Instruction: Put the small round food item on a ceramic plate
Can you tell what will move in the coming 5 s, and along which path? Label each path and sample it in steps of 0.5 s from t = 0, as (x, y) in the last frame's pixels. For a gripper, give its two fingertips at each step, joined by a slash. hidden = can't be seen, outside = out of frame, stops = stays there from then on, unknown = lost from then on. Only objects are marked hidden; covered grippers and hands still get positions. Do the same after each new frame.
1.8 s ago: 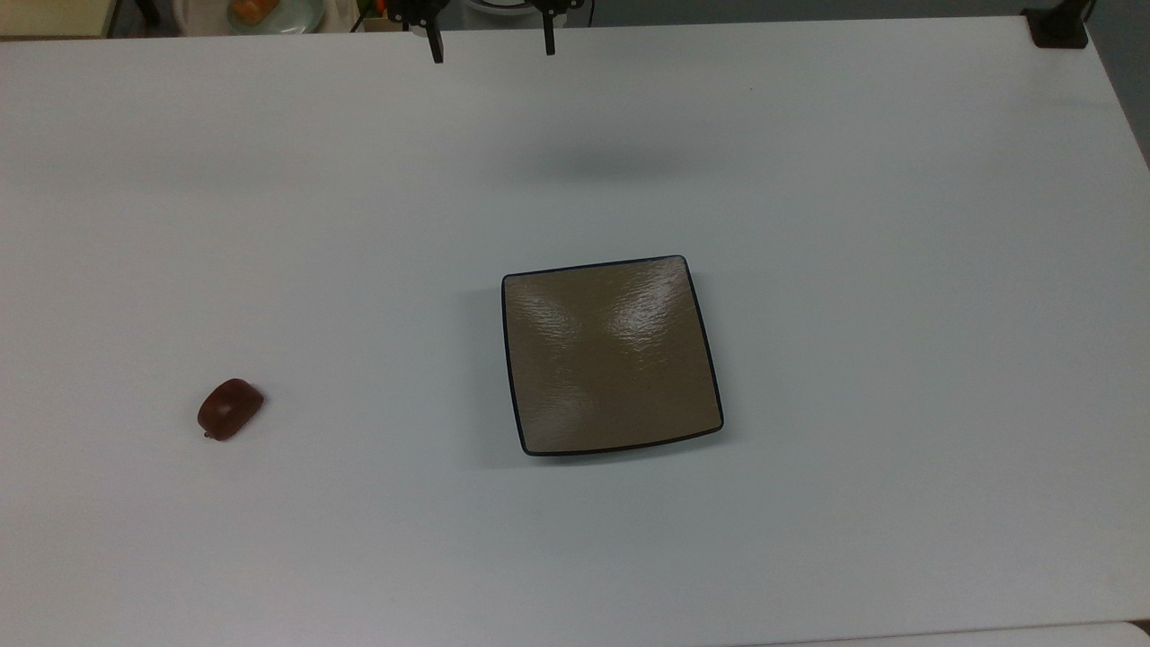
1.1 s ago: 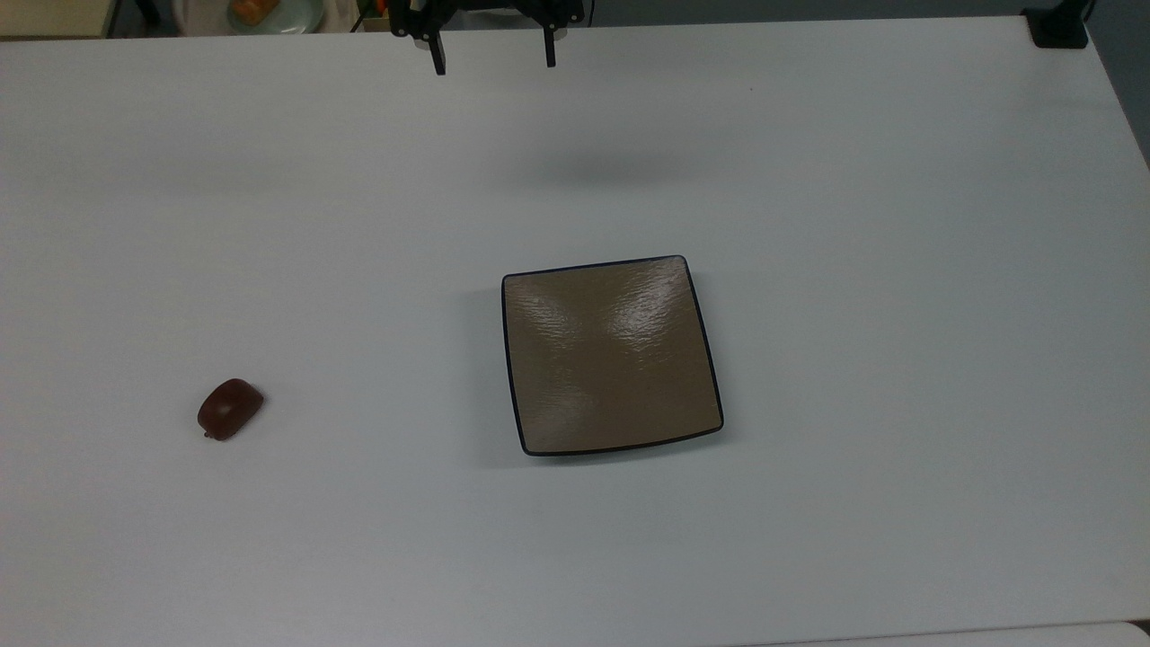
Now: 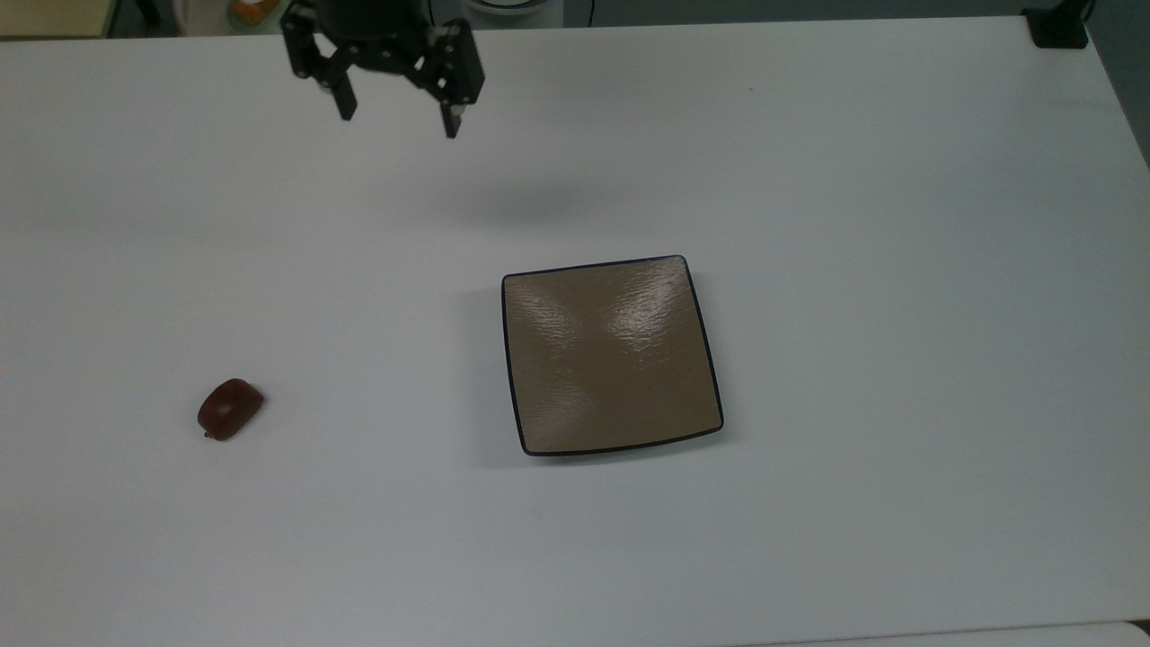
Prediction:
small reddish-brown sausage: (230, 408) (230, 408) (230, 408) (230, 408) (230, 408) (230, 408) (230, 408) (227, 408) (224, 409) (202, 386) (198, 308)
gripper: (353, 115)/(448, 130) (268, 205)/(354, 234) (232, 282)/(310, 318) (208, 334)/(279, 371) (204, 377)/(269, 415) (199, 379)/(263, 418) (190, 390)/(250, 429) (195, 396)/(247, 430) (211, 413)/(231, 426) (197, 411)/(209, 419) (170, 318)/(185, 326)

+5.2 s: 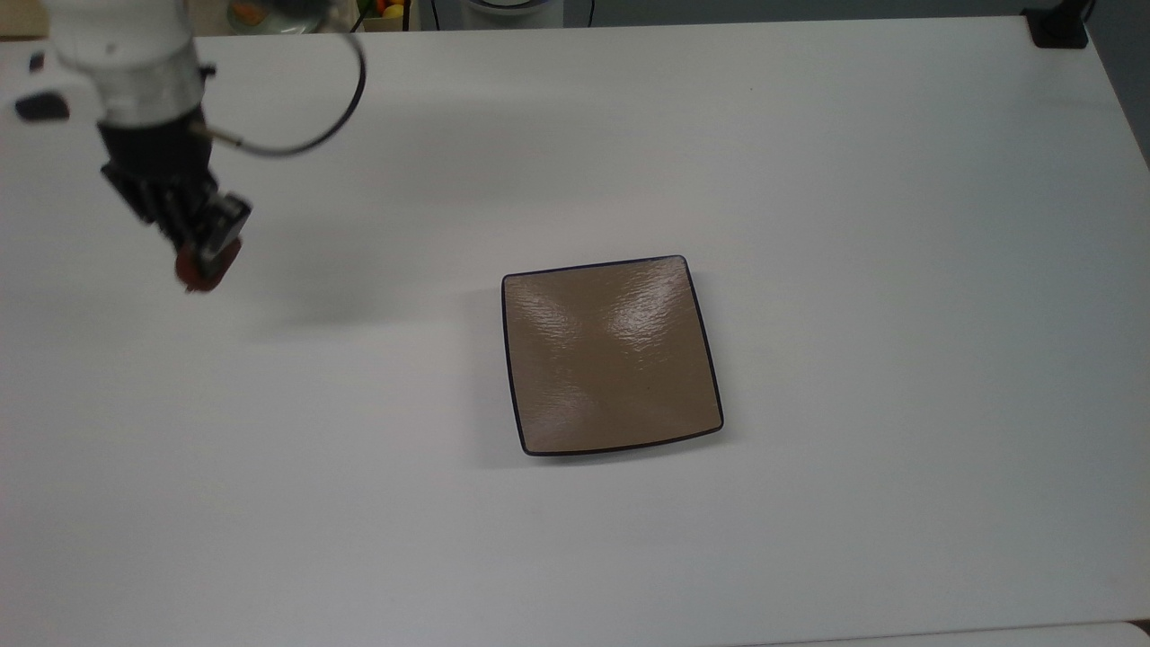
small reddish-brown sausage: (208, 259) (329, 151) (489, 170) (564, 257) (608, 316) (616, 357) (627, 367) stops
gripper: (192, 266)/(209, 273) (325, 147)/(346, 150) (482, 172)/(503, 171) (552, 262)/(573, 259) (600, 326)/(622, 322) (606, 366)/(628, 362) (615, 377)/(645, 371) (584, 377)/(665, 362) (529, 278)/(618, 265) (440, 79)/(537, 72) (418, 17)/(517, 6)

